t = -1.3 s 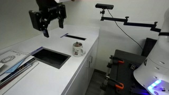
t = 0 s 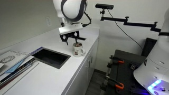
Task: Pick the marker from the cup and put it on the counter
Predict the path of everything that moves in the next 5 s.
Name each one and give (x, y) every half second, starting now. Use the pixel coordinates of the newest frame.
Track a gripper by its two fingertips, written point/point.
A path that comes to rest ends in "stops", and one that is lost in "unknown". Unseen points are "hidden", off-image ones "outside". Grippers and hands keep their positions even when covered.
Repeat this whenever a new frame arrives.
orange and black marker: (77, 47) (77, 47) (77, 47) (77, 47) (77, 47) (77, 47) (76, 45) (80, 39) (84, 37) (86, 40) (87, 42)
gripper: (76, 42)/(68, 44) (77, 42)/(69, 43) (78, 43)/(74, 43) (80, 44)/(75, 45) (80, 46)/(76, 46) (79, 46)/(75, 47) (77, 44)/(75, 44) (79, 35)/(77, 35) (85, 34)/(83, 34) (89, 38)/(87, 37) (90, 40)/(89, 39)

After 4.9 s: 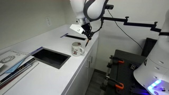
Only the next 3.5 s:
orange and black marker: (87, 42) (85, 42) (85, 44) (85, 45) (85, 46) (86, 48) stops
gripper: (90, 39)/(89, 39) (88, 41)/(87, 40) (85, 44)/(84, 43) (87, 43)/(87, 42) (86, 46)/(86, 45) (87, 49)/(87, 45) (87, 46)/(85, 40) (89, 42)/(85, 37)

